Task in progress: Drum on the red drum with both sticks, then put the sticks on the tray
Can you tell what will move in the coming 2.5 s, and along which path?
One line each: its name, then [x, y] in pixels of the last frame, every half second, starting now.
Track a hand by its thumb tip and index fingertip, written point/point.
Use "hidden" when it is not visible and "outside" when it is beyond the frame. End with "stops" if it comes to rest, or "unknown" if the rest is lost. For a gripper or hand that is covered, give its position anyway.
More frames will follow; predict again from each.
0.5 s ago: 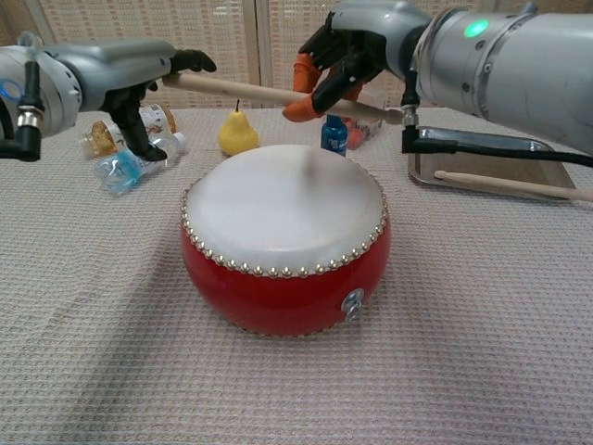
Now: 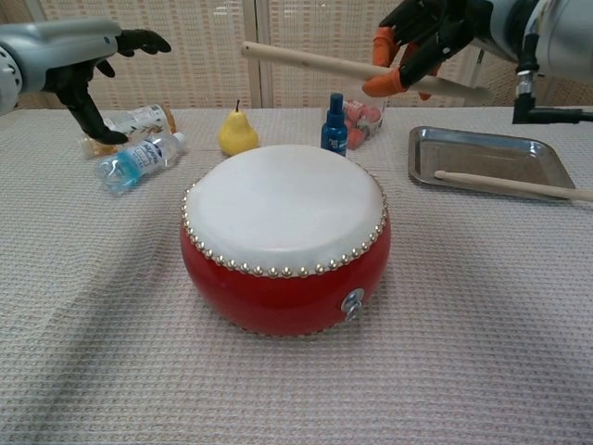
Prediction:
wooden drumstick: [366, 72] [485, 75] [526, 110] [517, 151] [506, 163] [504, 158]
left robot hand with black fingers: [124, 139]/[169, 48] [74, 144]/[118, 46] [42, 156]/[82, 57] [20, 153]/[55, 55] [3, 144]/[26, 45] [0, 141]/[8, 41]
right robot hand with orange fingertips: [366, 88]/[381, 64] [475, 87]/[489, 65] [527, 121]/[536, 102] [535, 149]/[531, 128] [537, 143]/[515, 108] [537, 131]/[515, 88]

